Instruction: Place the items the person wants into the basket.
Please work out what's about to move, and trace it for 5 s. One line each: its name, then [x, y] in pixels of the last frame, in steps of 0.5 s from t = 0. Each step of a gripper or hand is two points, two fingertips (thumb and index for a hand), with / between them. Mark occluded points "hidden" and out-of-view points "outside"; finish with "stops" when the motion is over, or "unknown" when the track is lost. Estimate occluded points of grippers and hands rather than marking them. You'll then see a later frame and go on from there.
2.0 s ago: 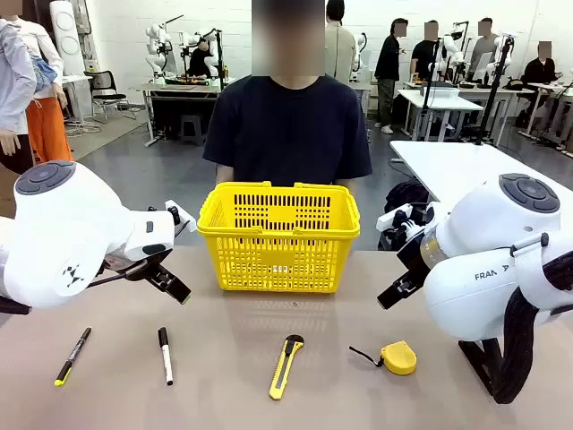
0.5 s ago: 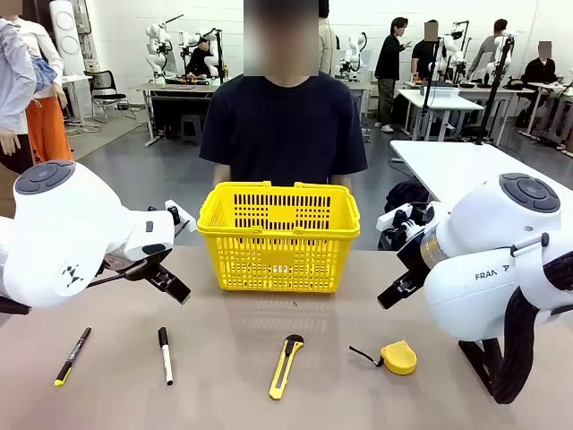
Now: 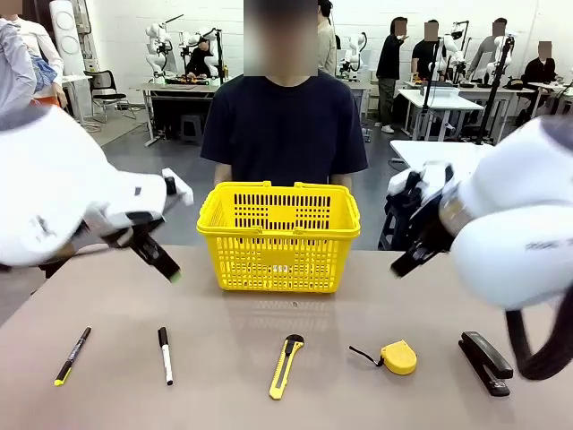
hand on the left: outside outside outside outside outside outside [201, 199]/[193, 197] [172, 142]/[165, 138] [164, 171]/[155, 179] [169, 208]/[162, 234] [167, 220]/[161, 251]
robot's left gripper: [175, 277]/[150, 252] [143, 179]/[114, 154] [143, 168]/[113, 143] [132, 148]/[109, 131] outside outside outside stops
robot's right gripper: [427, 249]/[395, 271] [487, 133]/[448, 160] [491, 118]/[451, 146] [500, 111]/[467, 134] outside outside outside outside stops

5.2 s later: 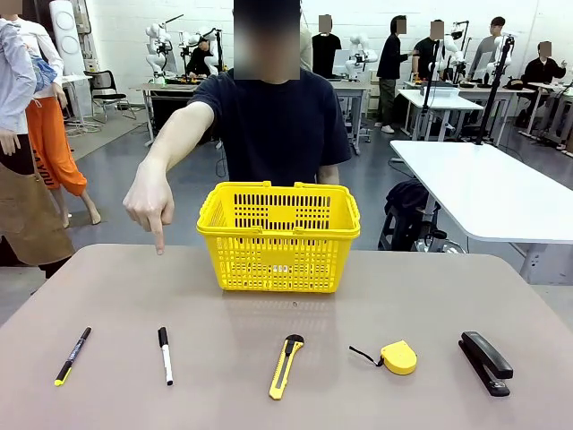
hand on the left: [166, 222]/[160, 254] [167, 220]/[163, 252] [167, 217]/[162, 249] [166, 218]/[160, 249] [161, 220]/[155, 251] [160, 221]/[154, 253] [160, 223]/[154, 254] [160, 223]/[154, 255] [159, 224]/[153, 256] [161, 225]/[154, 253] [181, 219]/[172, 233]
robot's left gripper: outside outside [75, 294]/[28, 271] [127, 297]/[73, 288] [129, 294]/[76, 286] [134, 308]/[78, 302] [180, 338]/[126, 337] [192, 357]/[141, 360] [190, 367]/[140, 371] [177, 373]/[153, 375] [170, 375]/[160, 376]

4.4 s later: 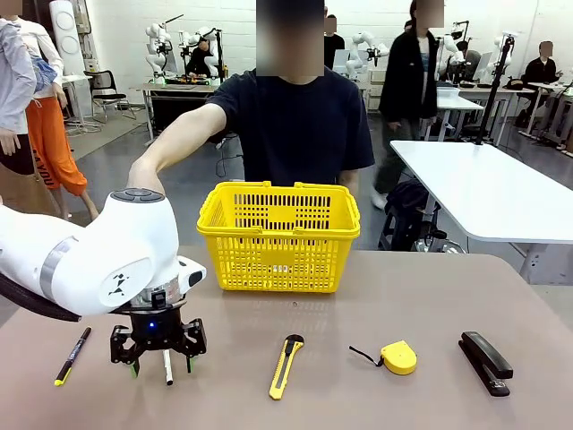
white marker with black cap: [166, 356] [165, 356] [162, 354] [150, 340] [113, 309] [59, 267] [48, 260] [109, 239] [185, 212] [247, 193] [248, 195]
hand on the left: [158, 227]/[150, 257] [177, 220]/[169, 237] [192, 215]/[184, 221] outside outside outside outside outside outside outside outside
robot's left gripper: [185, 370]/[142, 374] [179, 372]/[151, 374] [171, 374]/[162, 375] [168, 375]/[162, 375] [93, 319]/[86, 320] [33, 278]/[24, 278] [33, 280]/[24, 280] [97, 242]/[92, 241] [189, 203]/[185, 201] [236, 203]/[232, 201] [237, 205]/[233, 204]

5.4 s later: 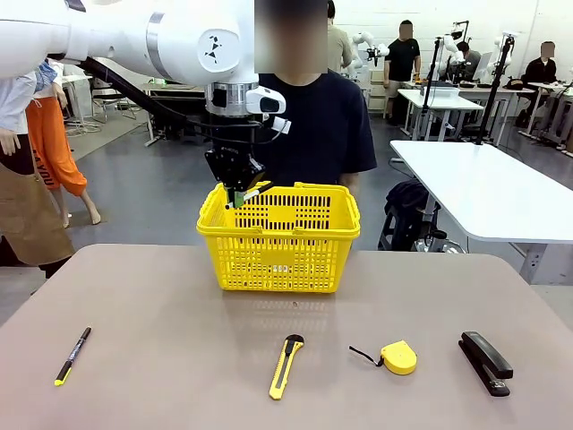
white marker with black cap: [250, 195] [257, 208] [265, 222] [268, 232] [268, 276] stops
robot's left gripper: [238, 206]/[234, 204] [247, 217]/[243, 215] [252, 232]/[249, 230] [255, 244]/[251, 241] [265, 248]/[243, 234] [264, 247]/[243, 233] [268, 242]/[241, 227] [250, 173]/[215, 164] [175, 215]/[136, 202] [161, 227]/[122, 214] [161, 226]/[122, 212]

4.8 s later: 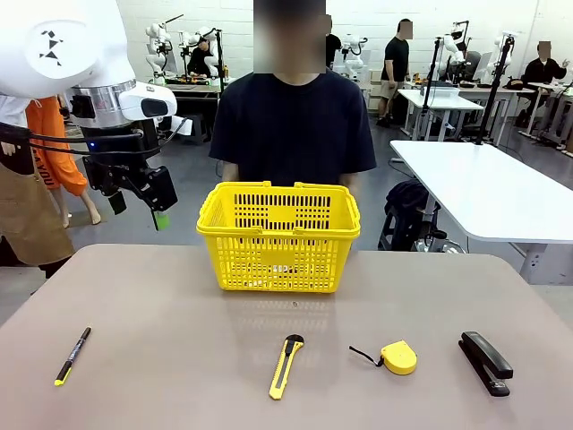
hand on the right: outside outside outside [318, 170]/[314, 175] [331, 123]/[327, 121] [305, 103]/[304, 102] [293, 129]/[294, 136] [292, 203]/[289, 225] [292, 233]/[289, 261] [293, 233]/[291, 262] [296, 231]/[294, 261]
robot's left gripper: [162, 227]/[122, 213] [117, 184]/[88, 176] outside outside outside outside outside outside outside outside [94, 185]/[71, 177]

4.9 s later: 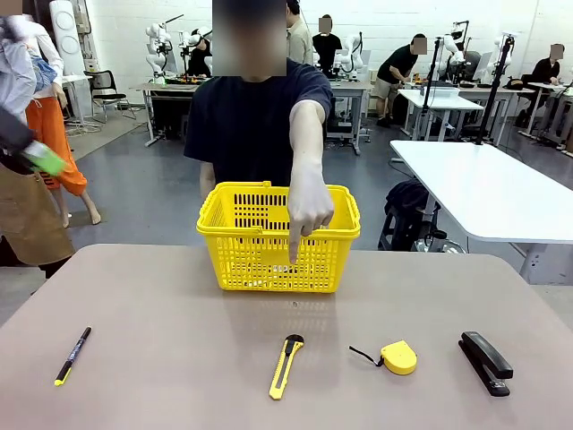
hand on the right: [295, 233]/[293, 262] [299, 224]/[297, 254] [304, 215]/[300, 246] [309, 206]/[304, 237] [306, 207]/[302, 238] [299, 210]/[292, 241] [295, 209]/[287, 239] [300, 211]/[294, 241] [300, 209]/[295, 235] [300, 204]/[296, 224] outside
robot's left gripper: [55, 170]/[40, 165] [206, 264]/[167, 246] [237, 299]/[194, 282] [238, 301]/[195, 284] [244, 309]/[202, 291] [294, 371]/[256, 341] [306, 391]/[270, 362] [307, 380]/[268, 355] [305, 382]/[265, 359] [291, 375]/[284, 371] [290, 374]/[287, 372]

